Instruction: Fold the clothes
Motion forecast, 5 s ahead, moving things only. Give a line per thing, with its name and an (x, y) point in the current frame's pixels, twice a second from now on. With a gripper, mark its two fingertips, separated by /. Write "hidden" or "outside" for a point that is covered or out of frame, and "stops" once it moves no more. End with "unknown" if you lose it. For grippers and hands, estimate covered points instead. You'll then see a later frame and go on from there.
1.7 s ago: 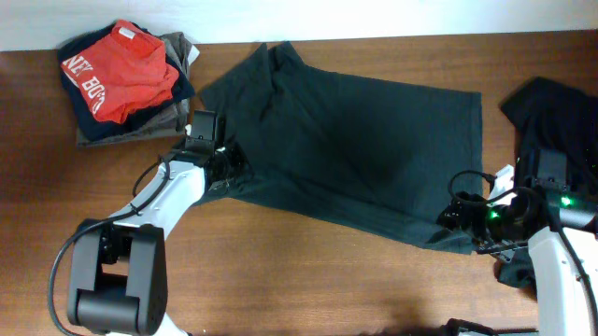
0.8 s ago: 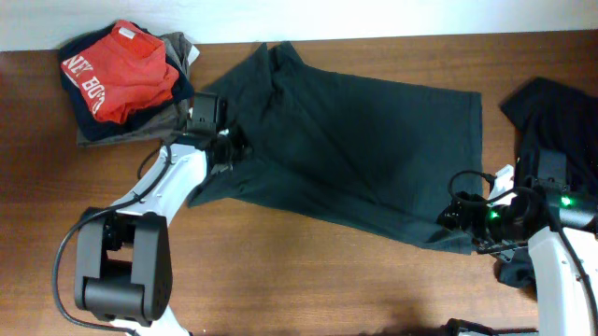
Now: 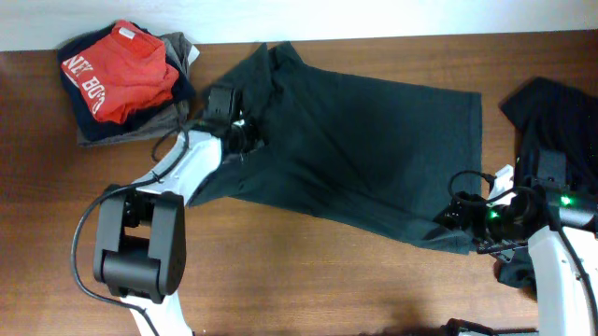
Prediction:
robot's left gripper: (237, 144)/(268, 131) (198, 155)/(235, 133) (190, 159)/(216, 138) (197, 163)/(220, 145) (202, 157)/(218, 145) (215, 137)/(215, 137) (205, 122)/(221, 110) (192, 148)/(228, 127) (194, 155)/(231, 135) stops
robot's right gripper: (439, 219)/(473, 239) (439, 219)/(473, 240) (439, 218)/(473, 238) (439, 219)/(473, 240) (439, 219)/(473, 240) (438, 220)/(473, 241) (438, 225)/(472, 247) (437, 236)/(469, 257) (421, 232)/(441, 257) (422, 230)/(435, 251) (433, 235)/(439, 245)

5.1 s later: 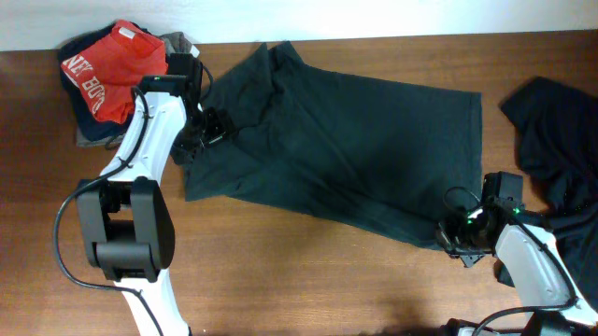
dark green T-shirt: (342, 147) (342, 147) (342, 147) (342, 147) (342, 147) (342, 147) (341, 148) (338, 151) (332, 159) stops
robot's left gripper: (192, 156)/(229, 137) (189, 157)/(227, 137) (189, 157)/(226, 137) (189, 153)/(226, 133) (208, 163)/(232, 155) (223, 164)/(225, 164) (218, 175)/(218, 175) (205, 187)/(209, 185) (209, 215)/(212, 214) (213, 225)/(217, 223) (192, 205)/(199, 201)
robot's right gripper: (435, 236)/(439, 241) (445, 223)/(445, 223) (456, 196)/(457, 197) (460, 192)/(483, 222) (455, 207)/(463, 213) (423, 231)/(427, 234) (430, 236)/(431, 238) (448, 235)/(449, 237) (483, 235)/(484, 237) (508, 213)/(508, 213) (472, 207)/(472, 207)

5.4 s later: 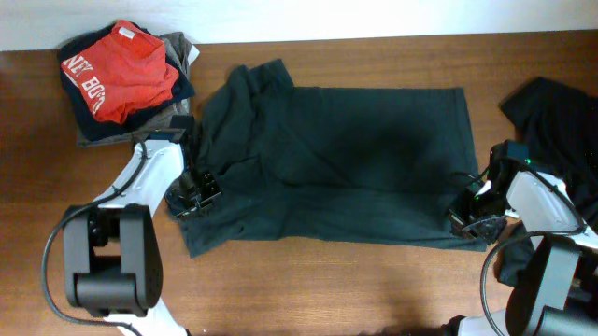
robot's left gripper: (203, 213)/(204, 212) (213, 216)/(213, 216) (208, 214)/(210, 212) (200, 211)/(203, 210) (187, 209)/(192, 206) (194, 132)/(234, 115) (234, 61)/(271, 47) (250, 71)/(283, 61) (264, 81)/(293, 74) (274, 78)/(276, 77) (262, 75)/(283, 72)
robot's right gripper: (454, 231)/(454, 232) (467, 237)/(469, 239) (473, 241)/(473, 241) (489, 235)/(489, 235) (508, 230)/(508, 230) (501, 157)/(524, 184) (431, 156)/(461, 171) (398, 174)/(431, 183) (396, 188)/(428, 199) (403, 174)/(435, 184) (422, 170)/(453, 183)

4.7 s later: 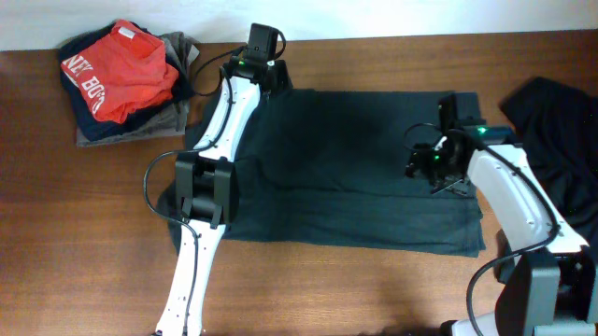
robot's left gripper: (273, 78)/(276, 77) (265, 74)/(287, 73) (290, 70)/(311, 78) (270, 63)/(290, 68) (275, 69)/(294, 74) (278, 73)/(292, 77) (271, 74)/(271, 75) stops
robot's right gripper: (412, 170)/(444, 182) (422, 170)/(453, 183) (422, 176)/(453, 189) (421, 178)/(453, 191) (421, 179)/(452, 191) (422, 164)/(455, 177) (454, 95)/(486, 110) (440, 77)/(471, 86) (435, 89)/(465, 98) (437, 93)/(460, 99) (453, 100)/(456, 100)

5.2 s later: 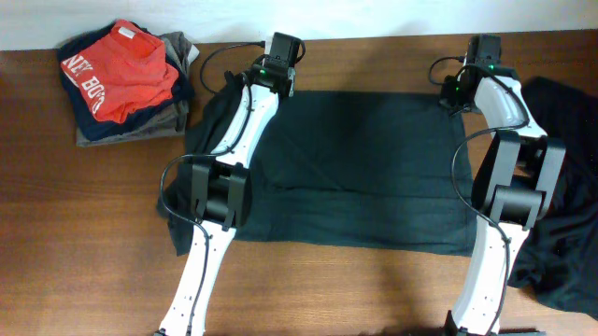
dark green T-shirt: (325, 167) (325, 168) (325, 164) (326, 173) (327, 182) (325, 187) (324, 192) (322, 197) (321, 200) stops
robot's left gripper: (269, 77)/(269, 77) (268, 79)/(268, 79) (250, 67)/(250, 67) (225, 92)/(225, 92) (219, 117)/(219, 117) (220, 112)/(220, 112) (208, 137)/(208, 137) (192, 133)/(192, 133) (187, 164)/(188, 164) (180, 165)/(196, 165) (190, 165)/(229, 162)
robot's right gripper: (454, 101)/(455, 101) (455, 106)/(455, 106) (464, 99)/(464, 99) (471, 104)/(471, 104) (476, 120)/(476, 120) (478, 137)/(478, 137) (489, 145)/(490, 145) (481, 164)/(481, 164) (473, 173)/(473, 173) (463, 173)/(483, 182) (437, 167)/(461, 177)

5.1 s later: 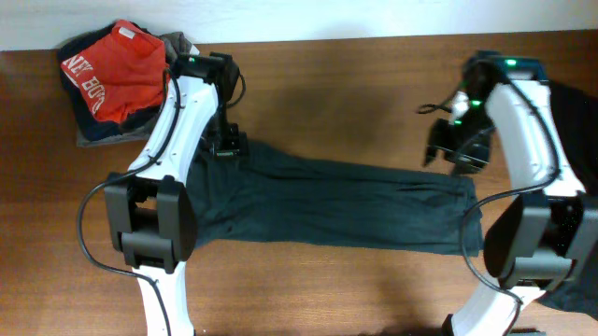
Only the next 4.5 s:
dark green T-shirt: (320, 202) (320, 202) (320, 202) (320, 202) (320, 202) (320, 202) (320, 202) (314, 200) (308, 202) (304, 206)
robot's left gripper: (194, 169)/(236, 166) (207, 210)/(244, 204) (210, 210)/(245, 204) (210, 210)/(245, 204) (209, 210)/(245, 204) (209, 210)/(245, 204) (208, 210)/(244, 203) (195, 210)/(229, 200) (176, 213)/(205, 200) (174, 214)/(203, 200)
robot's right gripper: (421, 163)/(447, 171) (378, 166)/(403, 176) (378, 177)/(396, 188) (380, 174)/(395, 186) (382, 180)/(397, 192) (383, 183)/(397, 195) (397, 191)/(397, 191) (413, 199)/(414, 199) (412, 208)/(412, 208) (420, 217)/(421, 217)

